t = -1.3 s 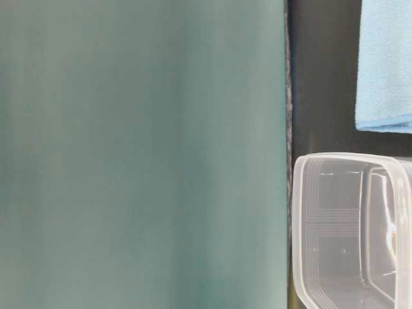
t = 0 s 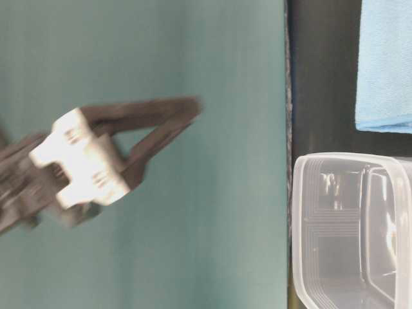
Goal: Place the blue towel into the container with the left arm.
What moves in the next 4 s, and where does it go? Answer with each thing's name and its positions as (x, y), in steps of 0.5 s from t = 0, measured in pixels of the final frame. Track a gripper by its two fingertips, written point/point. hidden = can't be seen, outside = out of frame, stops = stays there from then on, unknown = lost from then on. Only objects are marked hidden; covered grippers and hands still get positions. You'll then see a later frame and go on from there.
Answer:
blue towel: (385, 66) (385, 66) (387, 65) (359, 61) (251, 131) (274, 216) (326, 231) (354, 236) (358, 237)
black robot gripper: (201, 106)/(198, 101) (353, 58)/(352, 54) (411, 38)/(411, 35) (358, 31)/(355, 29) (236, 130)/(233, 127) (256, 241)/(253, 236) (308, 256)/(304, 252) (305, 252)/(284, 240) (191, 284)/(181, 275)

